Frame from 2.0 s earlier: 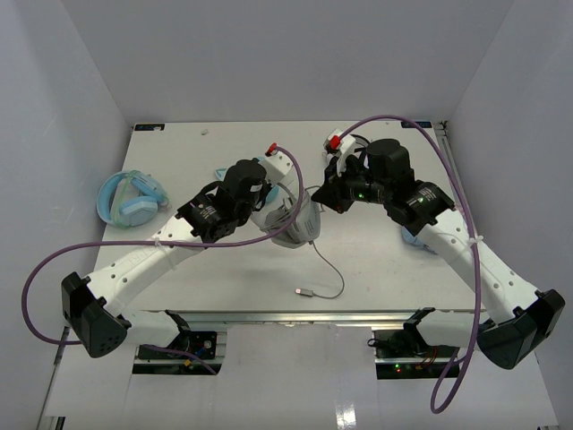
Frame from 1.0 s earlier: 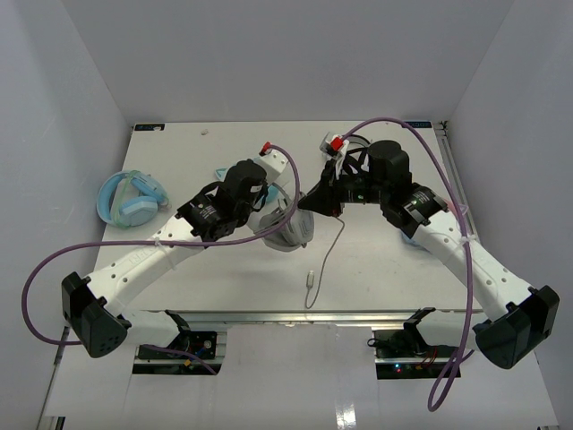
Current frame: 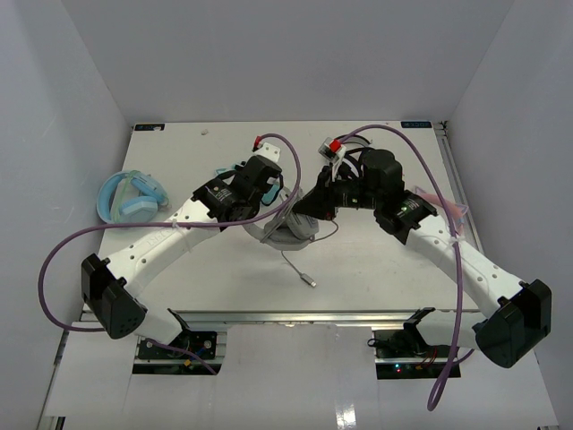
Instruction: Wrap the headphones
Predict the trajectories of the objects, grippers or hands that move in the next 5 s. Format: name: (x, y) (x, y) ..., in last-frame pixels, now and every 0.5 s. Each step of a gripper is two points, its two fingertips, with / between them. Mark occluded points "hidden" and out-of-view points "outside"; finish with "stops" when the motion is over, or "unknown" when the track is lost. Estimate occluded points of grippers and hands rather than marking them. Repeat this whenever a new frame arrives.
grey-white headphones with cable: (281, 219) (283, 216) (284, 212) (289, 204) (293, 196) (296, 189) (296, 185) (295, 185) (294, 181) (296, 188) (298, 192)
robot's left gripper: (239, 192)/(244, 194) (240, 193)/(246, 195) (241, 203)/(247, 204) (248, 199)/(254, 200) (247, 197)/(253, 198) (249, 196)/(255, 196) (249, 192)/(255, 192) (247, 197)/(253, 196) stops
robot's right gripper: (292, 209)/(292, 207) (277, 218)/(278, 216) (276, 223)/(277, 223) (274, 230)/(275, 229) (277, 238)/(278, 237) (283, 245)/(283, 244) (286, 241)/(287, 240) (283, 243)/(285, 241) (278, 239)/(280, 237) (277, 247)/(281, 243) (280, 258)/(285, 254)

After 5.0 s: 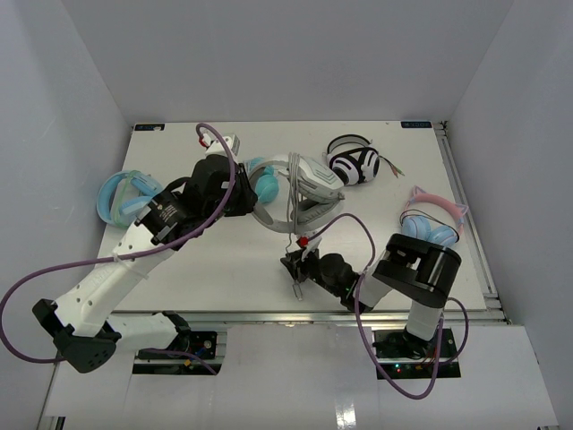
grey-white headphones with cable: (298, 192) (298, 195) (305, 215) (308, 224) (309, 224) (307, 222) (299, 224) (290, 227) (289, 231) (288, 233) (289, 228)
robot's left gripper: (250, 197)/(256, 196) (249, 198)/(255, 197) (256, 217)/(261, 219) (259, 212)/(263, 216) (262, 206)/(266, 210) (260, 201)/(264, 204) (252, 198)/(257, 201) (245, 203)/(249, 207) (251, 207)/(256, 210) stops
robot's right gripper: (280, 258)/(285, 254) (286, 258)/(286, 258) (317, 226)/(317, 226) (323, 174)/(323, 174) (325, 188)/(325, 188) (318, 194)/(318, 194) (316, 196)/(316, 196) (315, 196)/(315, 196) (312, 203)/(312, 203) (303, 204)/(303, 204) (291, 204)/(293, 204)

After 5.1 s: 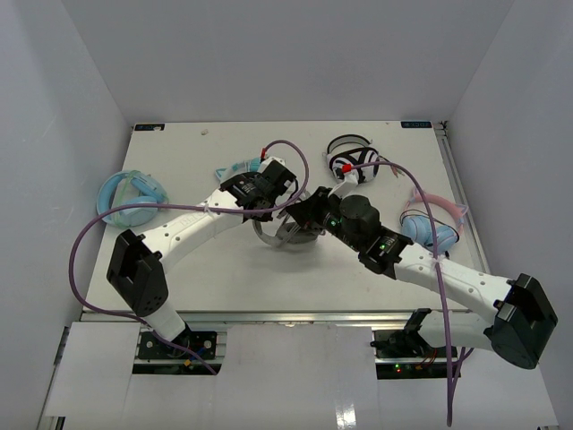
grey-white headphones with cable: (289, 226) (288, 226) (288, 225) (287, 223) (287, 223) (287, 222) (288, 223) (300, 233) (304, 240) (305, 241) (306, 244)
robot's left gripper: (252, 210)/(257, 212) (255, 211)/(260, 212) (256, 210)/(261, 211) (255, 210)/(260, 212) (254, 210)/(259, 212) (254, 210)/(259, 211) (254, 210)/(259, 211) (266, 211)/(271, 212) (274, 216)/(279, 217) (275, 218)/(279, 218) (268, 216)/(285, 219)
robot's right gripper: (288, 207)/(289, 207) (292, 206)/(293, 206) (305, 201)/(309, 201) (303, 200)/(306, 200) (303, 199)/(303, 199) (308, 197)/(308, 197) (307, 199)/(307, 199) (314, 206)/(314, 206) (319, 213)/(319, 213) stops

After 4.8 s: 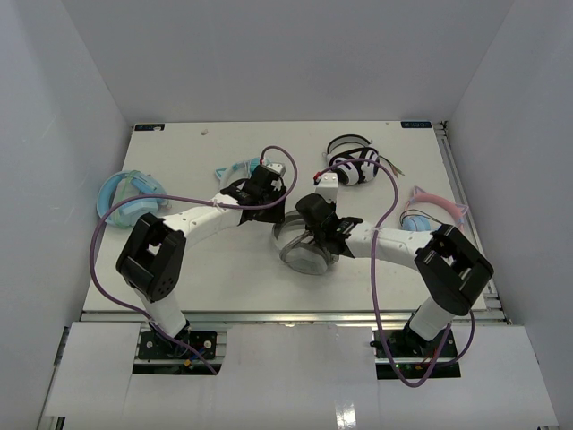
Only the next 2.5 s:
robot's left gripper: (271, 217)/(283, 218) (266, 214)/(285, 217) (262, 203)/(281, 205) (254, 191)/(281, 196) (247, 216)/(268, 226) (246, 216)/(266, 227)
robot's right gripper: (315, 213)/(315, 213) (314, 214)/(318, 214) (310, 212)/(320, 212) (299, 187)/(328, 183) (331, 216)/(360, 211) (330, 218)/(359, 214)

